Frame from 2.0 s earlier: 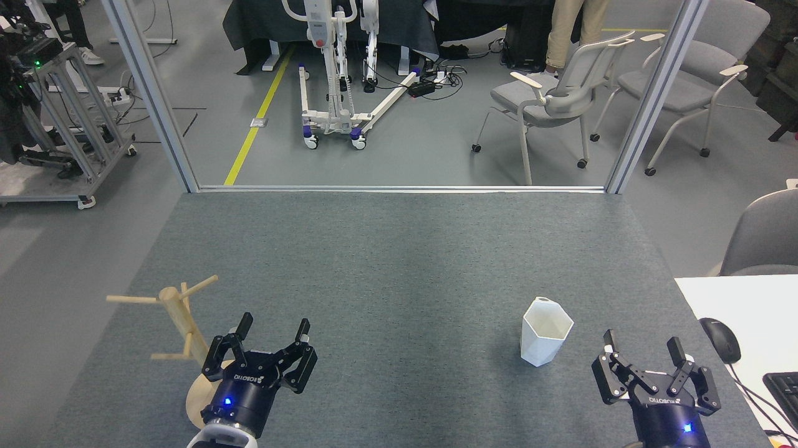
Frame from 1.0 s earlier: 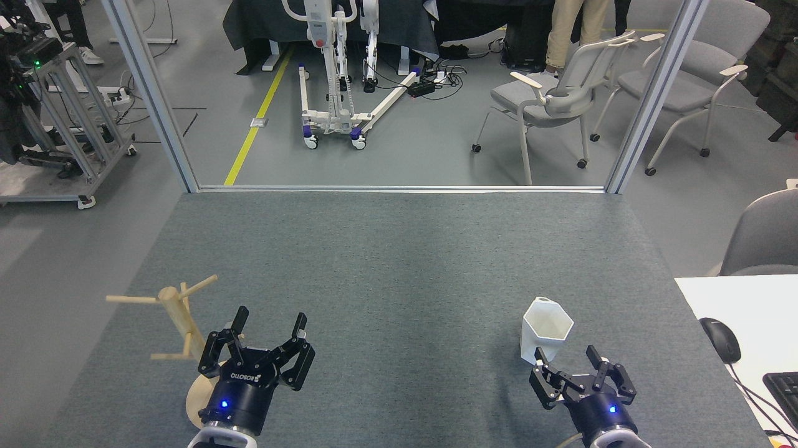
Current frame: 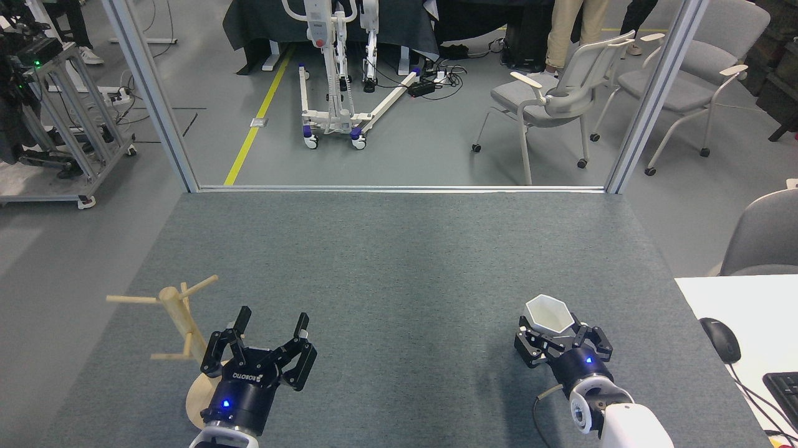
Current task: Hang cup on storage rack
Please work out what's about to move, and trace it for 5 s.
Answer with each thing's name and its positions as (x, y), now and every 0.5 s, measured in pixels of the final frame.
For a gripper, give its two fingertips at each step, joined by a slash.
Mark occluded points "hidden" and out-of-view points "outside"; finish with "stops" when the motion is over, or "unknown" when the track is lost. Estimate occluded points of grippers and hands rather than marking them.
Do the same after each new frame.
white hexagonal cup: (546, 326) (545, 322) (546, 266) (495, 266) (411, 269) (393, 276) (386, 284) (381, 285) (371, 286) (368, 293) (357, 304)
robot's left gripper: (250, 307)/(303, 313) (250, 309)/(302, 315) (250, 310)/(303, 316) (283, 325)/(334, 335) (355, 343)/(403, 357) (362, 317)/(412, 327) (355, 305)/(404, 314) (357, 292)/(403, 301) (382, 292)/(385, 292) (390, 297)/(390, 297) (385, 309)/(385, 309)
robot's right gripper: (569, 317)/(524, 321) (545, 307)/(538, 308) (540, 253)/(540, 253) (488, 253)/(488, 253) (408, 256)/(408, 256) (391, 264)/(391, 264) (384, 274)/(384, 274) (385, 277)/(370, 279) (406, 285)/(348, 297) (406, 290)/(344, 305) (413, 236)/(337, 261)

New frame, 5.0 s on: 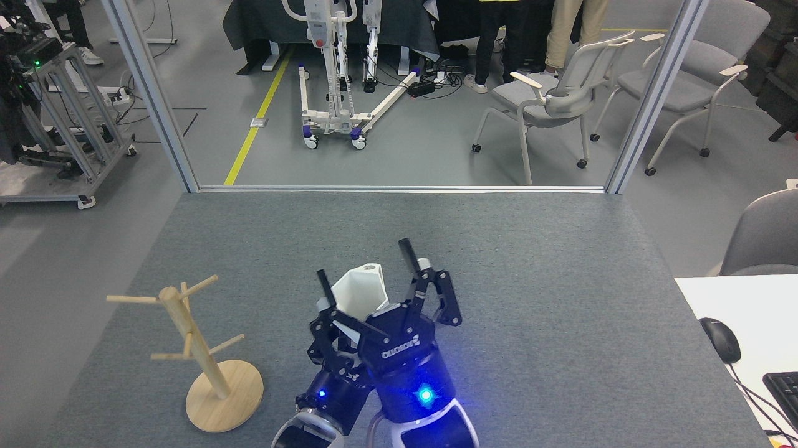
white hexagonal cup: (357, 304) (352, 325) (293, 351) (272, 356) (249, 352) (211, 355) (208, 355) (248, 350) (266, 352) (270, 362) (258, 366)
robot's left gripper: (385, 309)/(385, 309) (373, 323)/(373, 323) (305, 337)/(305, 337) (285, 331)/(285, 331) (255, 319)/(255, 319) (206, 327)/(206, 327) (208, 327)/(208, 327) (264, 319)/(264, 319) (295, 321)/(295, 321) (312, 340)/(312, 340) (307, 351)/(307, 351)
robot's right gripper: (413, 236)/(336, 262) (601, 253)/(541, 254) (671, 346)/(612, 334) (654, 333)/(598, 323) (651, 333)/(594, 324) (652, 332)/(596, 323) (659, 330)/(601, 322) (651, 331)/(594, 324) stops

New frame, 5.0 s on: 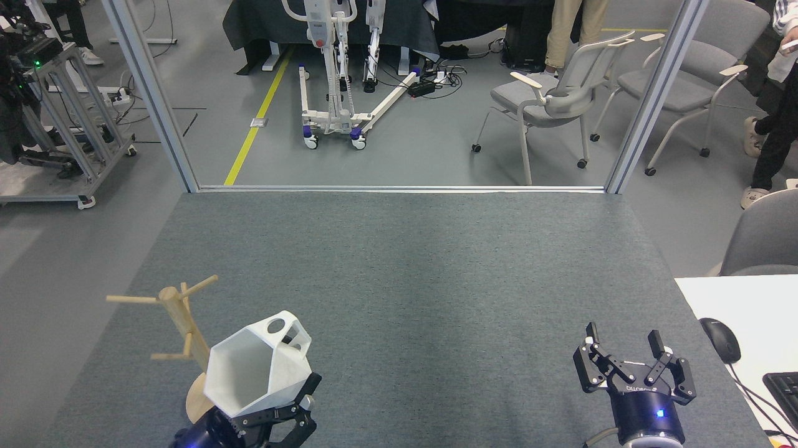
white hexagonal cup: (258, 366) (207, 376) (202, 402) (217, 402) (213, 400) (209, 382) (206, 371) (191, 379) (182, 382) stops
robot's left gripper: (308, 351)/(308, 351) (252, 364)/(252, 364) (249, 385)/(249, 385) (265, 388)/(265, 388) (260, 387)/(260, 387) (256, 371)/(256, 371) (252, 361)/(252, 361) (240, 371)/(240, 371) (228, 373)/(228, 373) stops
robot's right gripper: (653, 334)/(595, 327) (651, 336)/(594, 329) (650, 341)/(593, 333) (646, 343)/(590, 334) (644, 341)/(588, 332) (648, 331)/(591, 323) (650, 331)/(593, 323) (652, 331)/(595, 323) (651, 332)/(594, 324) (655, 333)/(599, 324) (667, 335)/(611, 325)

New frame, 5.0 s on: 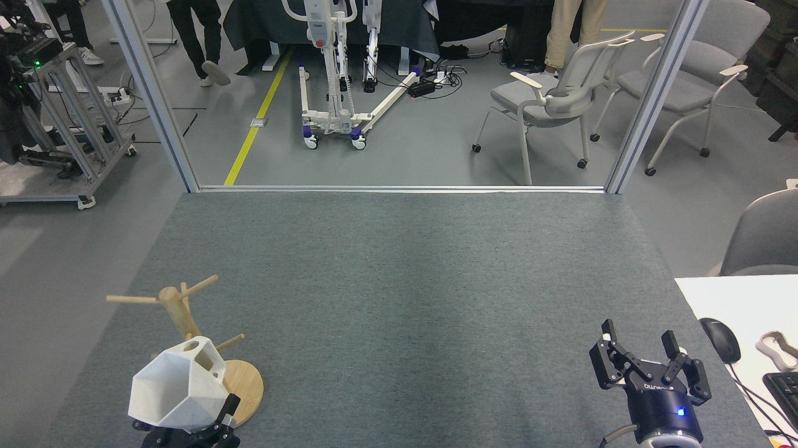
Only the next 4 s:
white hexagonal cup: (180, 386) (180, 383) (181, 374) (208, 372) stops
robot's left gripper: (225, 377)/(225, 377) (224, 373)/(224, 373) (224, 366)/(224, 366) (196, 360)/(234, 382) (201, 408)/(237, 427) (267, 447)/outside (305, 408)/(347, 438) (311, 364)/(365, 384) (334, 303)/(391, 313)
robot's right gripper: (667, 335)/(611, 325) (671, 334)/(614, 325) (674, 335)/(617, 326) (675, 338)/(618, 329) (675, 338)/(618, 329) (671, 339)/(615, 331) (672, 350)/(615, 341) (670, 354)/(614, 345) (662, 357)/(606, 351)

